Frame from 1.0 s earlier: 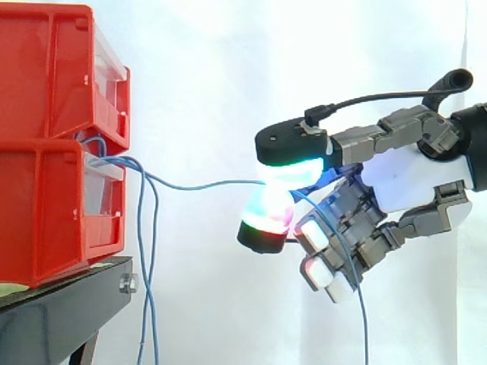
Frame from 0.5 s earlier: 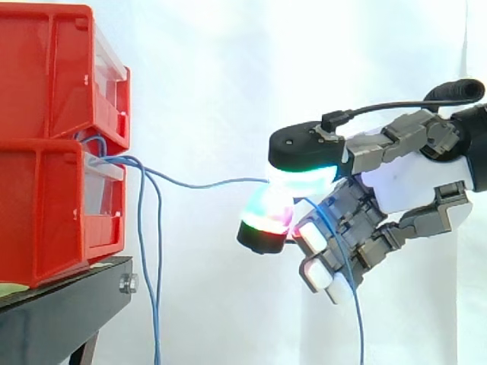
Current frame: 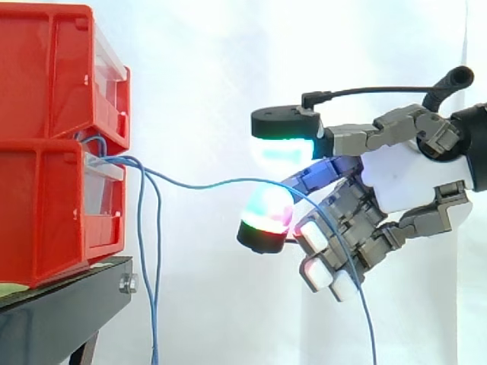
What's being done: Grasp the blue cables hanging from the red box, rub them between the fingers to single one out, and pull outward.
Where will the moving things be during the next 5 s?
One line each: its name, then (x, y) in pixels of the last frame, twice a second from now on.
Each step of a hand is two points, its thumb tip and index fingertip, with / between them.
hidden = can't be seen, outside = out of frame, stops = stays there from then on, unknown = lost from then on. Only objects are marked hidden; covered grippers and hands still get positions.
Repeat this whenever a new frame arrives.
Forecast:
blue cable: (231, 181) (225, 173) (223, 169) (227, 170) (216, 193) (206, 208) stops
five-fingered robot hand: (266, 151)/(266, 217) (269, 161)/(264, 211) (271, 167)/(264, 208) (272, 168)/(264, 209) (280, 206)/(273, 247) (281, 226)/(272, 268) (279, 226)/(267, 269) (279, 228)/(268, 271) stops

